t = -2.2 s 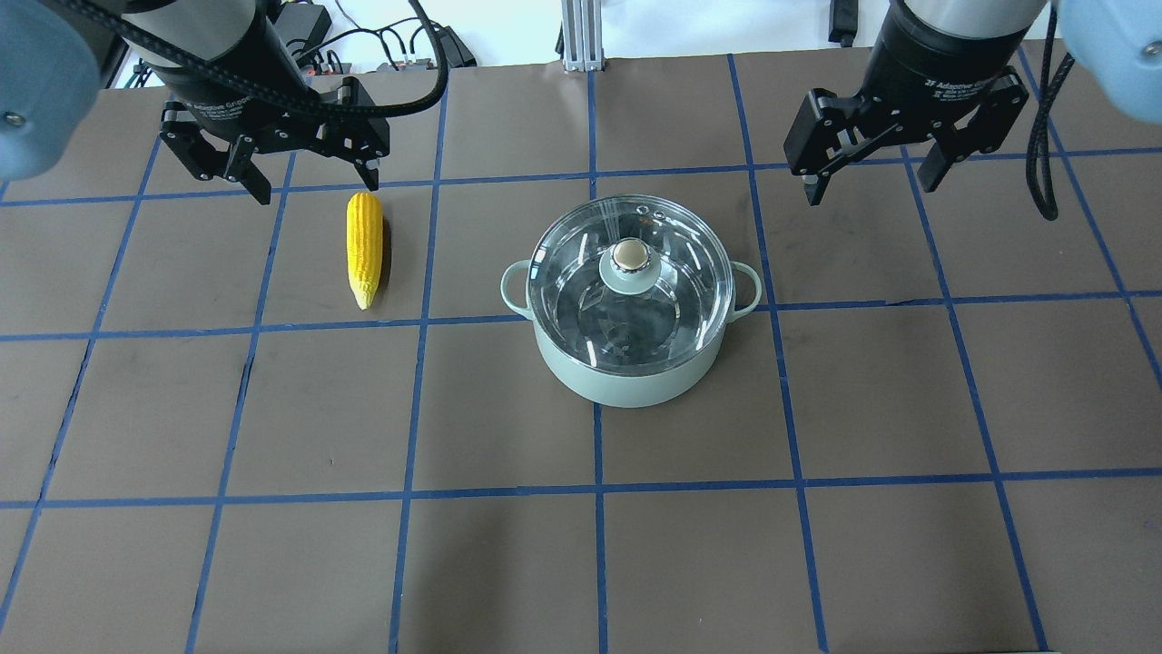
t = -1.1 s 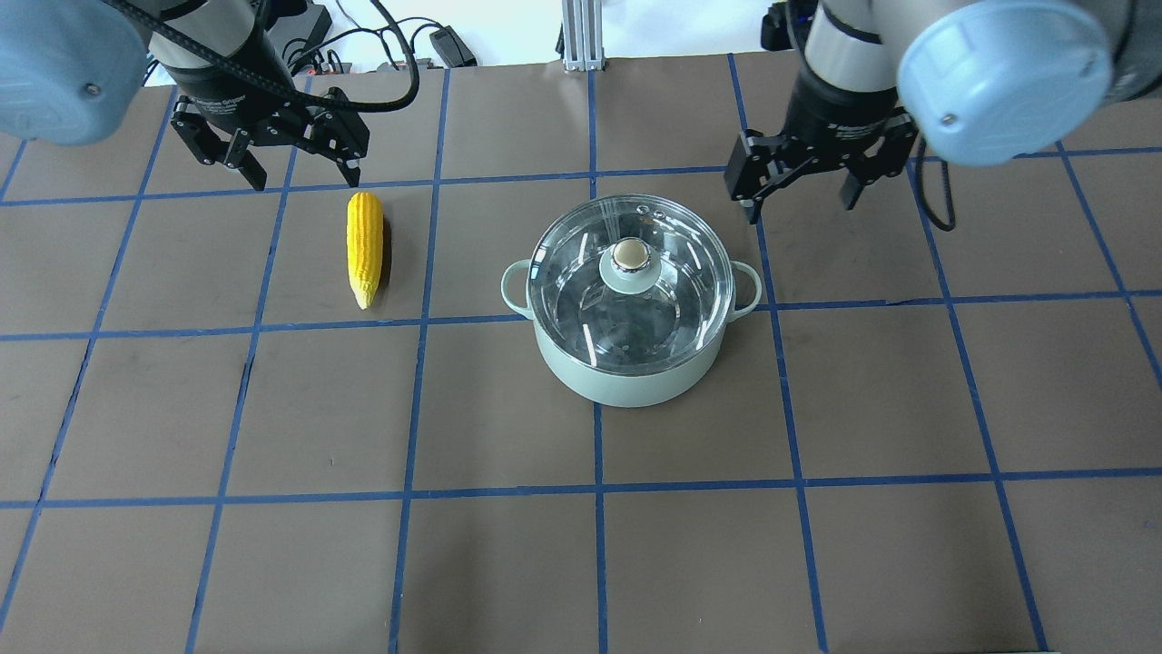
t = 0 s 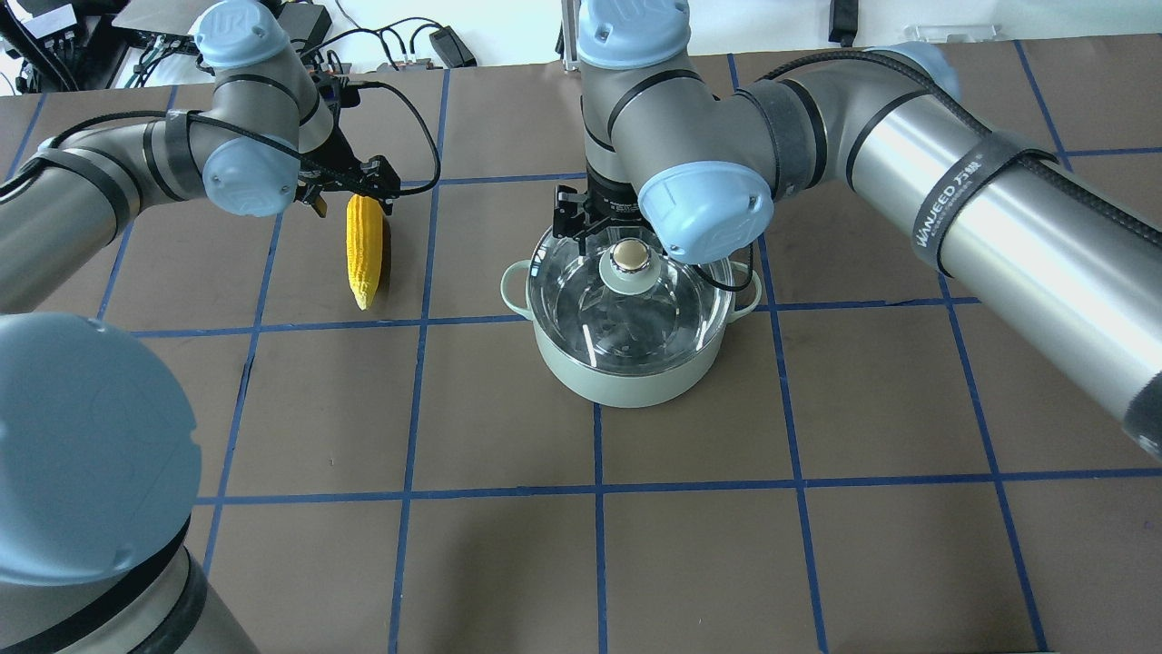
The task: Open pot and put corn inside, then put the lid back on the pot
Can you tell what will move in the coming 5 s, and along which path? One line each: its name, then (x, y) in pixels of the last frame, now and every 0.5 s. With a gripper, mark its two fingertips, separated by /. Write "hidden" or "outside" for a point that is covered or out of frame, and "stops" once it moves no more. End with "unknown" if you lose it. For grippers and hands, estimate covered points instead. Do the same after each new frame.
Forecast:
yellow corn cob: (365, 249) (353, 250) (341, 250) (337, 251) (403, 249) (468, 247) (572, 268) (613, 289) (623, 293) (635, 294) (646, 296)
glass pot lid with knob: (630, 283) (633, 279) (635, 275) (648, 269) (755, 249) (863, 229) (889, 229) stops
robot's left gripper: (327, 212)/(388, 209) (329, 230)/(386, 225) (341, 247)/(380, 243) (321, 236)/(344, 234) (355, 233)/(381, 233) (453, 229)/(480, 228) (562, 245)/(590, 243) (599, 269)/(626, 267) (610, 273)/(635, 271) (623, 273)/(650, 271) (607, 266)/(668, 260)
robot's right gripper: (584, 254)/(659, 255) (591, 257)/(657, 258) (606, 261)/(646, 261) (615, 246)/(658, 246) (669, 228)/(714, 226) (835, 199)/(883, 192) (863, 200)/(910, 190) stops

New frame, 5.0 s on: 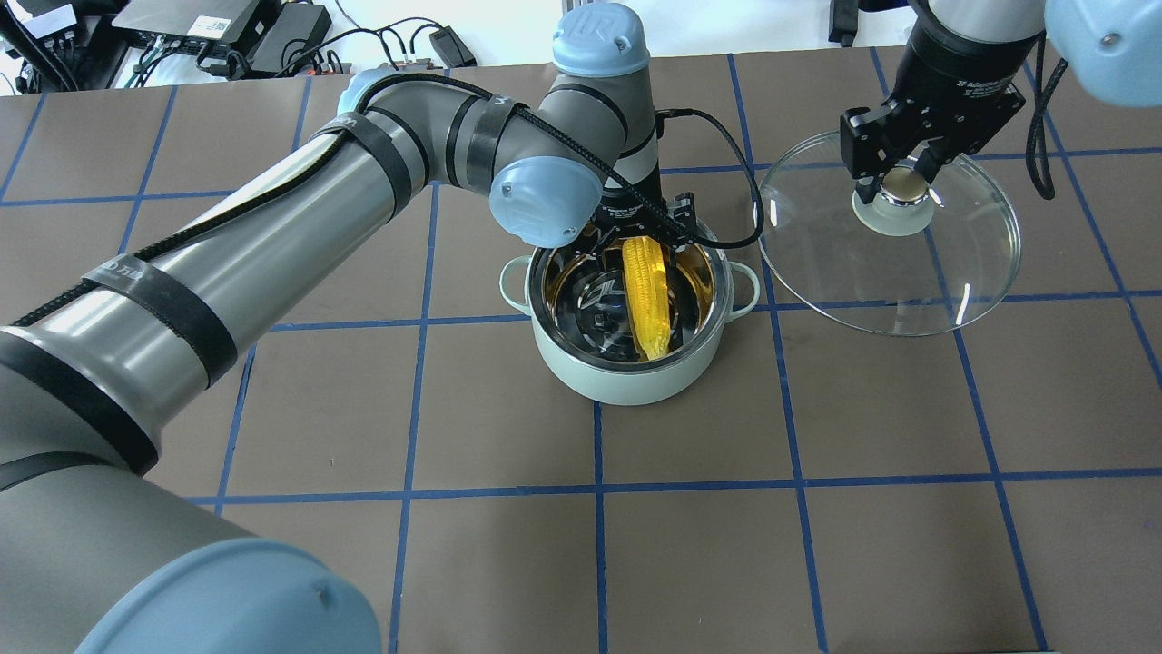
glass pot lid with knob: (890, 233) (888, 234) (878, 236) (778, 242) (687, 263) (632, 278) stops
robot's left gripper: (609, 267)/(667, 261) (584, 257)/(661, 250) (503, 213)/(585, 205) (341, 164)/(438, 155) (251, 157)/(350, 148) (244, 167)/(339, 158) (253, 171)/(346, 162) (261, 183)/(352, 175) stops
robot's right gripper: (862, 202)/(909, 192) (863, 204)/(910, 195) (859, 205)/(907, 197) (746, 208)/(794, 206) (617, 240)/(659, 241) (608, 253)/(650, 252) stops

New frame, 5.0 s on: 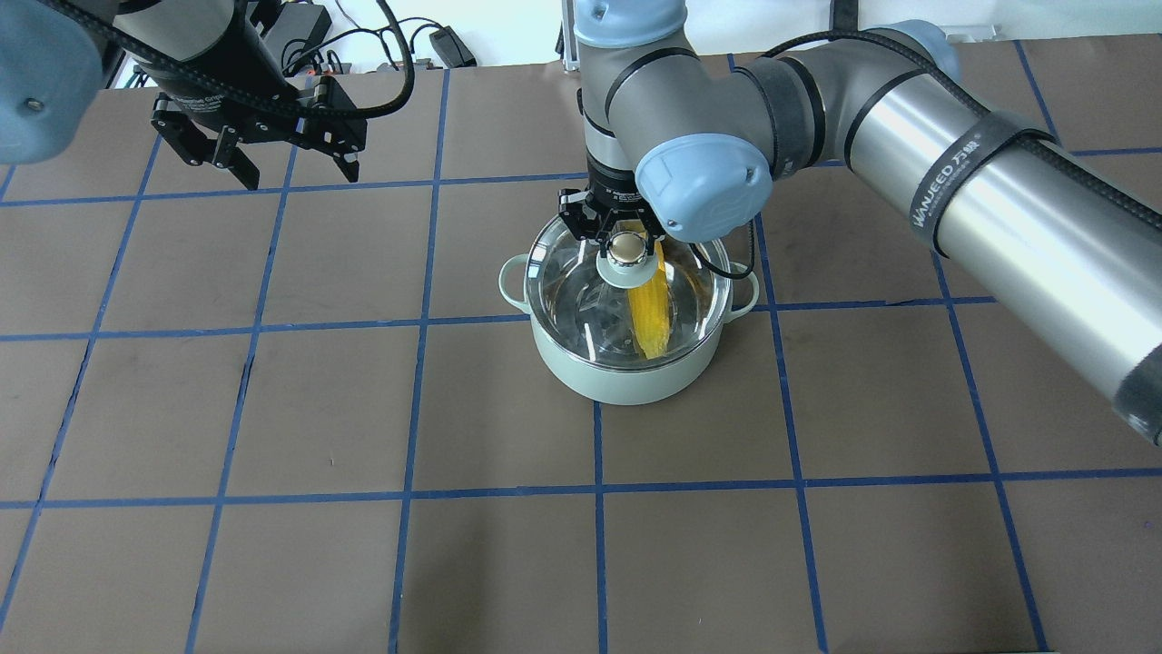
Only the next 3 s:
robot's right gripper: (604, 257)/(643, 255) (586, 238)/(662, 236) (593, 207)/(678, 205) (662, 194)/(756, 197) (786, 156)/(885, 157) (795, 157)/(895, 160) (795, 163)/(896, 165)

